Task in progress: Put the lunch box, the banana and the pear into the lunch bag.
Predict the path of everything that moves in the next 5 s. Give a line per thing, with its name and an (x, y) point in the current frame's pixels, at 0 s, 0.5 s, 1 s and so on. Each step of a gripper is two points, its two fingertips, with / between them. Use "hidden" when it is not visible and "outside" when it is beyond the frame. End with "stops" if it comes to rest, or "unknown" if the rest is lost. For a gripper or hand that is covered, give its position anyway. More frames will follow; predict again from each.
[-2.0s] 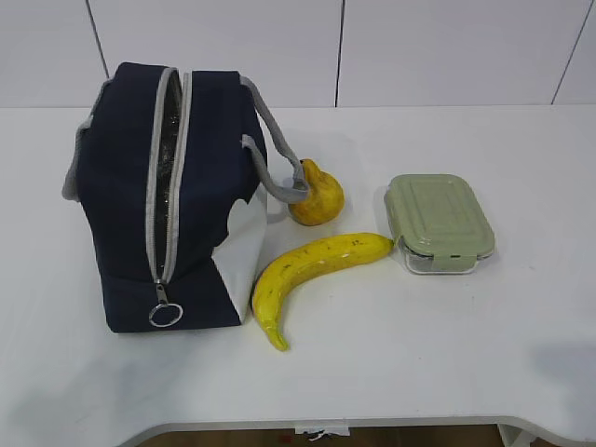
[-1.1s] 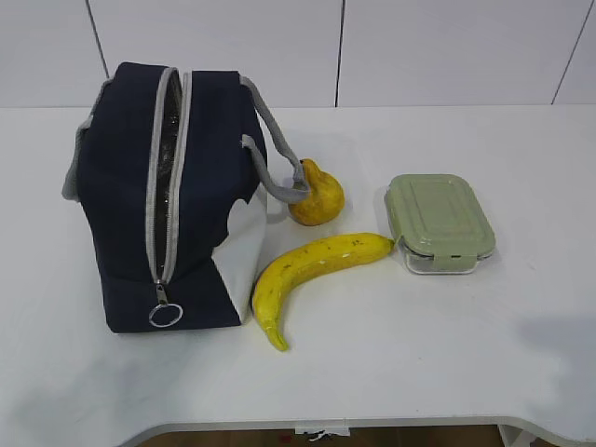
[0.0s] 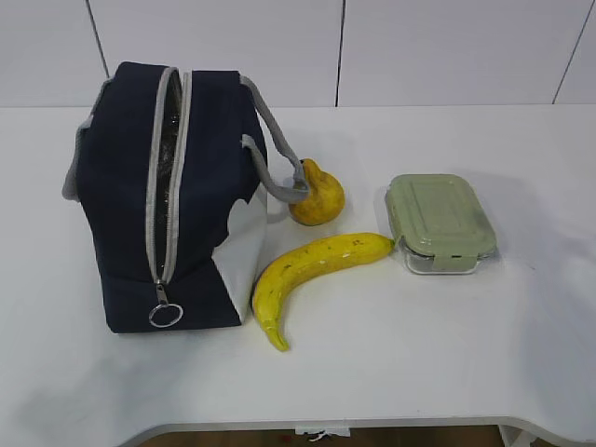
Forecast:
robot's right gripper: outside outside (568, 222)/(583, 239) (550, 217)/(574, 246) (518, 193)/(535, 217) (480, 200)/(497, 221) (459, 212)/(475, 234) (453, 212)/(469, 233) (454, 211)/(465, 227) (454, 211)/(465, 227) (461, 215)/(473, 235)

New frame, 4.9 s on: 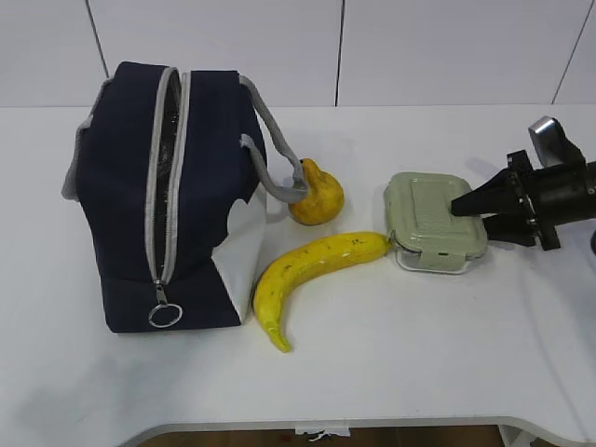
navy lunch bag: (171, 199) (171, 199) (171, 199) (171, 199) (171, 199) (171, 200) (174, 200) (178, 200) (180, 202) (177, 207) (173, 213)
lunch box with green lid: (436, 223) (435, 183) (434, 143) (389, 97) (296, 57) (214, 62) (213, 91) (222, 122) (185, 170) (178, 197) (172, 204)
robot's left gripper: outside outside outside outside (44, 133)/(74, 117) (88, 150)/(101, 142) (93, 155)/(94, 154) (91, 157)/(92, 157) (97, 151)/(98, 150) (89, 156)/(90, 156) (82, 165)/(83, 164)
robot's right gripper: (457, 215)/(468, 233) (478, 198)/(494, 218) (494, 137)/(510, 159) (409, 80)/(423, 106) (322, 19)/(339, 51) (243, 36)/(264, 70) (229, 75)/(250, 105) (258, 112)/(281, 131) (195, 150)/(220, 168) (195, 184)/(217, 201) (194, 200)/(215, 217)

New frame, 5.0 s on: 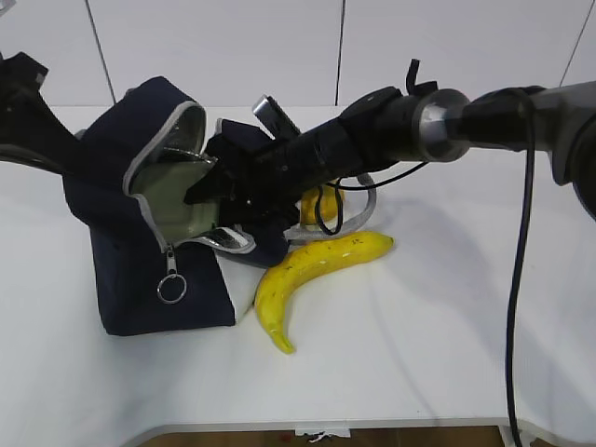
robot's left gripper: (81, 166)/(82, 165) (79, 172)/(80, 172) (78, 175)/(79, 174) (71, 178)/(72, 178) (65, 182)/(66, 182) (63, 183)/(64, 183) (63, 184)/(64, 184) (62, 186)/(63, 186) (62, 187)/(63, 187) (56, 191)/(57, 191) (54, 192)/(55, 192)
robot's right gripper: (194, 199)/(215, 216) (176, 186)/(213, 211) (217, 151)/(261, 162) (232, 101)/(280, 114) (326, 136)/(383, 142) (357, 203)/(416, 210) (346, 243)/(403, 259) (309, 209)/(355, 235) (312, 241)/(357, 265) (309, 240)/(351, 268) (309, 240)/(350, 268)

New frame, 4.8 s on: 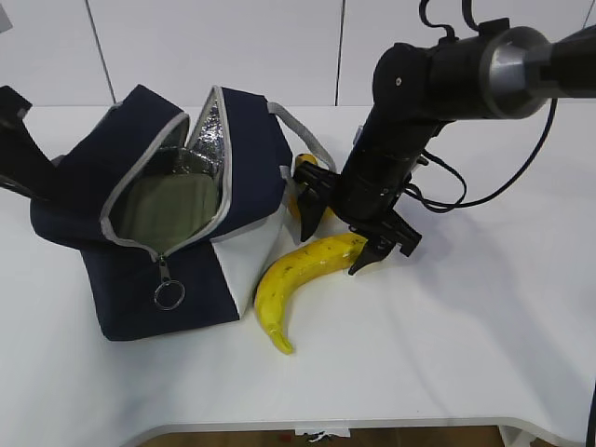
yellow banana: (310, 274) (312, 287) (326, 300) (361, 277) (346, 199) (261, 131) (200, 130) (190, 170) (184, 188) (182, 195) (181, 195)
robot's left gripper: (54, 192)/(55, 191) (54, 192)/(55, 192) (53, 193)/(54, 192) (52, 193)/(53, 193) (52, 193)/(53, 193) (52, 193)/(54, 193) (53, 192)/(55, 192) (66, 177)/(67, 177) (70, 173)/(71, 173) (69, 174)/(70, 174) (65, 183)/(66, 183)
robot's right gripper: (309, 238)/(350, 267) (307, 246)/(344, 272) (317, 258)/(337, 272) (362, 245)/(386, 254) (344, 154)/(370, 161) (242, 47)/(266, 66) (187, 70)/(206, 91) (185, 121)/(206, 141) (168, 112)/(212, 141) (246, 75)/(294, 81) (356, 72)/(403, 75)

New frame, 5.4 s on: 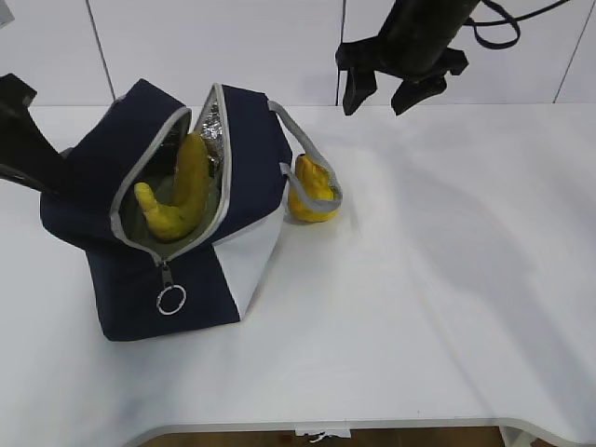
yellow pear: (313, 191) (313, 191) (314, 191) (314, 191) (314, 191) (314, 191) (314, 191) (315, 191) (294, 167) (267, 137) (240, 108)
robot's left gripper: (65, 185)/(66, 185) (65, 186)/(66, 185) (65, 186)/(66, 186) (64, 189)/(65, 188) (64, 189)/(65, 189) (64, 189)/(65, 189) (63, 190)/(64, 190) (62, 190)/(63, 190) (62, 191)/(63, 191) (62, 191)/(63, 191) (72, 166)/(73, 166)
robot's right gripper: (350, 109)/(392, 109) (316, 131)/(353, 133) (298, 144)/(333, 146) (291, 151)/(326, 150) (293, 156)/(328, 153) (293, 159)/(328, 157) (293, 165)/(327, 162) (305, 165)/(320, 164) (328, 151)/(341, 148) (326, 37)/(342, 38) (244, 35)/(259, 42)

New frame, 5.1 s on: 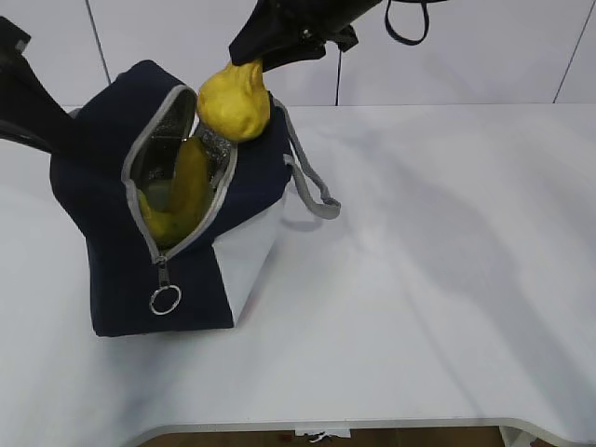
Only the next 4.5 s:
navy lunch bag: (170, 199) (170, 199) (169, 200) (165, 201) (178, 197) (239, 178) (297, 169) (325, 182) (331, 188) (331, 188)
yellow banana: (181, 200) (186, 209) (200, 202) (196, 202) (207, 198) (260, 181) (316, 156) hidden hidden hidden
yellow pear: (234, 101) (178, 155) (154, 207) (150, 208) (148, 209) hidden hidden hidden hidden hidden
robot's left gripper: (74, 148)/(75, 148) (77, 129)/(78, 128) (74, 131)/(75, 131) (66, 137)/(67, 137) (66, 135)/(67, 135) (114, 116)/(115, 115) (245, 112)/(246, 112) (255, 140)/(270, 129) (221, 136)/(252, 122) (128, 129)/(166, 128)
robot's right gripper: (239, 56)/(253, 63) (179, 97)/(203, 107) (240, 78)/(284, 82) (275, 129)/(320, 130) (249, 163)/(284, 170) (297, 137)/(297, 137) (358, 92)/(358, 92) (343, 93)/(380, 85) (358, 31)/(406, 24) (420, 39)/(473, 28)

